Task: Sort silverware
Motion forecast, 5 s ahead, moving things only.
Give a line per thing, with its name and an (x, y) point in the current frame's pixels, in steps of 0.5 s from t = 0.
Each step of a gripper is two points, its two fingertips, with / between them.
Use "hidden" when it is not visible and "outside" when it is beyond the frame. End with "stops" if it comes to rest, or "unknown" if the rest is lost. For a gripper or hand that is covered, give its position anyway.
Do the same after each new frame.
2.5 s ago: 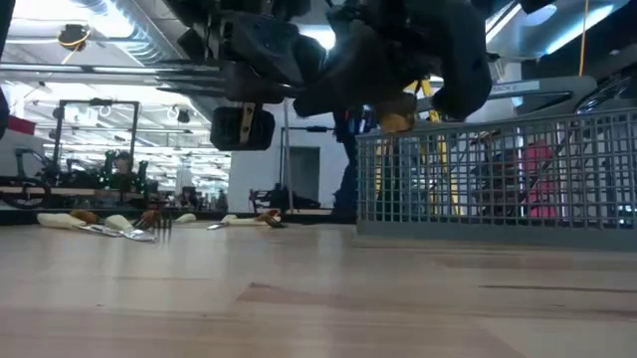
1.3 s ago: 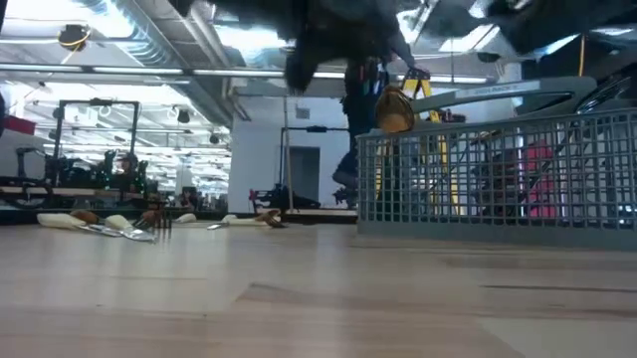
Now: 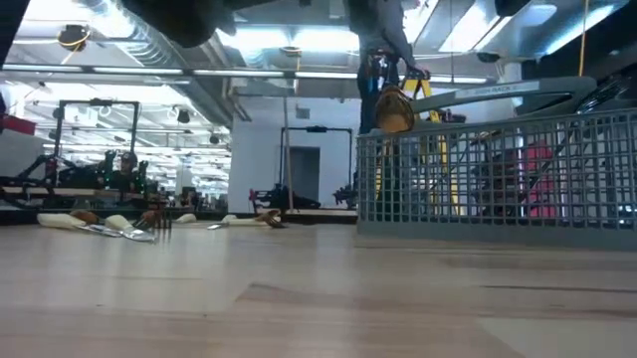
silver fork with gray handle: hidden hidden hidden hidden (565, 6) (552, 11) (530, 21) (517, 29) (503, 32) (501, 32) (547, 22)
right gripper: outside outside outside outside outside (527, 0)/(538, 0) (515, 0)/(527, 0) (503, 0)/(516, 0) (493, 0)/(506, 0) (492, 0)/(505, 0) (527, 0)/(539, 0)

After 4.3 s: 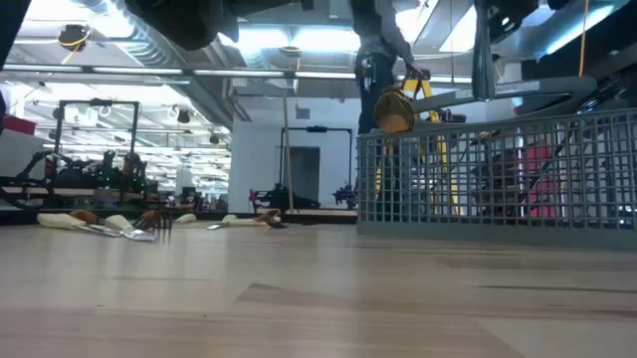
silver fork with gray handle: (483, 36) (529, 26) (541, 23) (521, 23) (510, 29) (521, 47) (530, 60) (539, 78) (549, 102) (559, 127) (565, 142)
right gripper: (478, 0)/(491, 0) (513, 0)/(526, 0) (524, 0)/(536, 0) (507, 0)/(518, 0) (490, 8)/(499, 6) (490, 28)/(498, 23) (504, 50)/(512, 44) (512, 55)/(520, 49) (510, 36)/(520, 30) (509, 17)/(520, 11) outside

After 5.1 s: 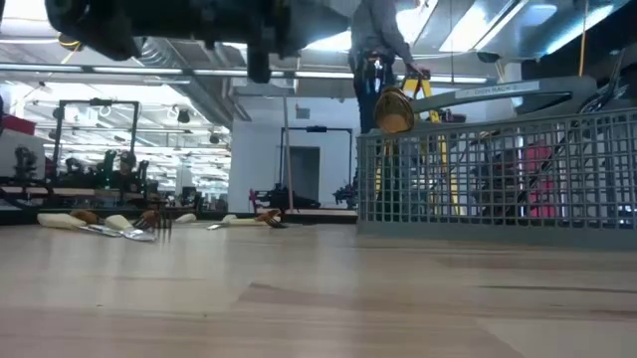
left gripper: (350, 19)/(345, 25) (342, 2)/(336, 7) (334, 0)/(328, 2) (336, 0)/(330, 2) (337, 0)/(331, 2) (340, 2)/(334, 6) stops
right gripper: outside outside outside (611, 63)/(627, 58) (598, 93)/(617, 88) (589, 103)/(605, 99) (585, 107)/(599, 105) (577, 14)/(609, 18) (589, 34)/(615, 34) (600, 64)/(620, 60) (586, 89)/(603, 86)

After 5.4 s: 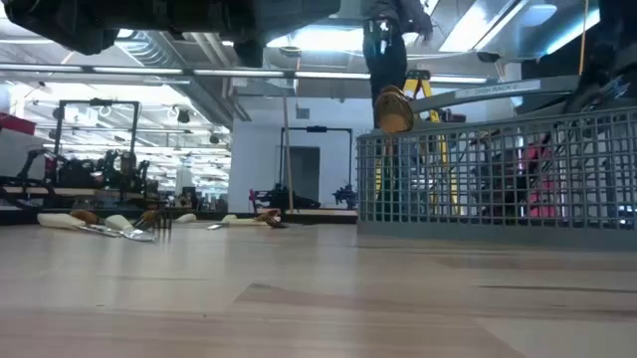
black fork: (552, 136) (536, 111) (556, 115) (517, 134) (510, 138) (509, 138) (509, 137) (516, 134) (527, 127) (513, 132) (526, 141)
right gripper: (565, 109)/(579, 107) (542, 66)/(555, 68) (549, 60)/(565, 60) (536, 30)/(579, 17) (507, 54)/(531, 53) (497, 68)/(512, 70) (492, 75)/(504, 78) (498, 69)/(509, 70) (517, 47)/(527, 45) (516, 51)/(527, 52) (536, 68)/(551, 68)

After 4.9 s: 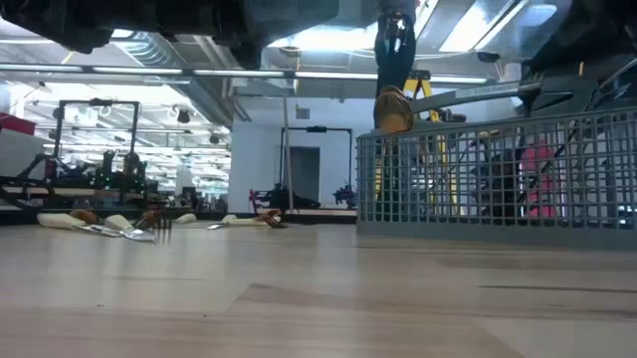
black fork: (521, 141) (547, 140) (562, 139) (562, 139) (562, 139) (562, 139) (562, 139) (562, 139) (562, 139) (562, 139) (573, 144)
right gripper: (524, 72)/(539, 72) (585, 55)/(599, 55) (612, 46)/(628, 46) (588, 35)/(607, 31) (575, 26)/(591, 11) (578, 51)/(593, 34) (582, 70)/(598, 60) (580, 85)/(596, 75) (577, 99)/(594, 89) (577, 109)/(594, 99) (589, 111)/(603, 105)

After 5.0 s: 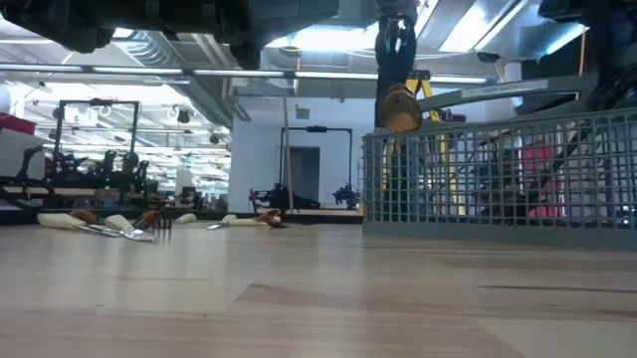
brown-handled utensil: (269, 217) (269, 217) (269, 217) (269, 217) (269, 217) (269, 217) (269, 217) (269, 217) (269, 217) (270, 212) (277, 192)
left gripper: (338, 9)/(332, 14) (338, 9)/(332, 14) (339, 10)/(333, 15) (334, 58)/(327, 61) (314, 144)/(304, 143) (282, 180)/(273, 179) (280, 201)/(267, 199) (270, 216)/(274, 211) (271, 222)/(277, 217) (276, 219)/(279, 214) (280, 195)/(283, 190)
right gripper: (589, 111)/(603, 105) (597, 107)/(611, 101) (592, 81)/(610, 77) (589, 66)/(609, 62) outside outside outside outside outside outside outside

